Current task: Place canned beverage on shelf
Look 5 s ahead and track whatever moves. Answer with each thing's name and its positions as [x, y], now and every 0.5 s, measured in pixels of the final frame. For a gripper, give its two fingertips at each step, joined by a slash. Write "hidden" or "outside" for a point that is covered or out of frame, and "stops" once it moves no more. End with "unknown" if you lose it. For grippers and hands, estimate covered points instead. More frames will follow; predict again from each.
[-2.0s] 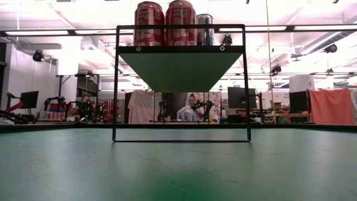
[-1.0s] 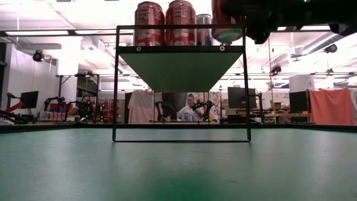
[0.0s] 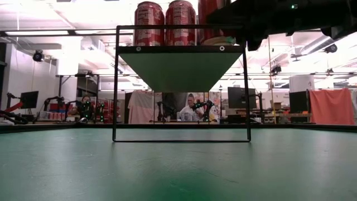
red Coca-Cola can: [215, 18] [218, 19] [220, 20] [223, 21] [216, 20] [216, 20] [229, 25] stops
robot's right gripper: [205, 21]/[210, 33] [219, 22]/[220, 34] [218, 28]/[220, 40] [217, 25]/[219, 39] [209, 24]/[212, 36] [209, 25]/[212, 38] [208, 23]/[212, 38] [206, 15]/[210, 31] [203, 12]/[208, 28] [203, 8]/[206, 25] outside/[209, 16]

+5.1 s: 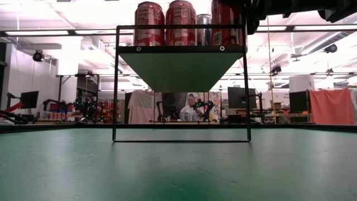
red Coca-Cola can: [229, 25] [229, 25] [229, 25] [226, 23] [222, 21] [219, 19] stops
robot's right gripper: outside/[210, 14] outside/[210, 6] outside outside/[246, 3] [250, 14]/[255, 22] [236, 20]/[236, 20] [239, 12]/[239, 12] [242, 0]/[242, 0] outside [229, 2]/[229, 2] [228, 4]/[228, 4]

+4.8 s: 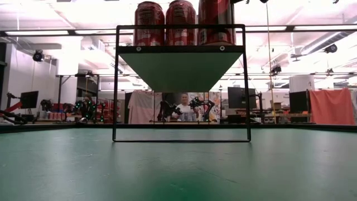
robot's right gripper: [228, 3]/[228, 3] [229, 5]/[229, 5] outside outside outside outside outside outside outside outside outside

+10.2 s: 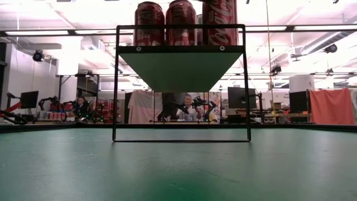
red Coca-Cola can: [220, 20] [220, 20] [215, 20] [218, 20] [220, 21] [221, 21] [219, 22] [216, 23] [213, 25] stops
robot's right gripper: outside outside outside outside outside outside outside [224, 0]/[224, 0] [216, 1]/[216, 1] outside outside

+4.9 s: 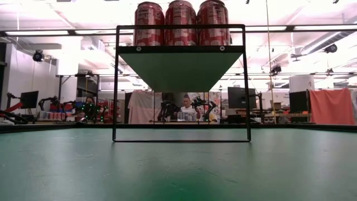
robot's left gripper: outside outside outside outside outside outside [80, 8]/[80, 8] [83, 14]/[83, 14] [86, 27]/[86, 27] [86, 32]/[86, 32] [89, 37]/[89, 37]
robot's right gripper: outside outside [194, 5]/[194, 5] [193, 3]/[193, 3] outside outside outside [262, 1]/[262, 1] [278, 31]/[278, 31] [278, 49]/[277, 49] [271, 67]/[271, 67]

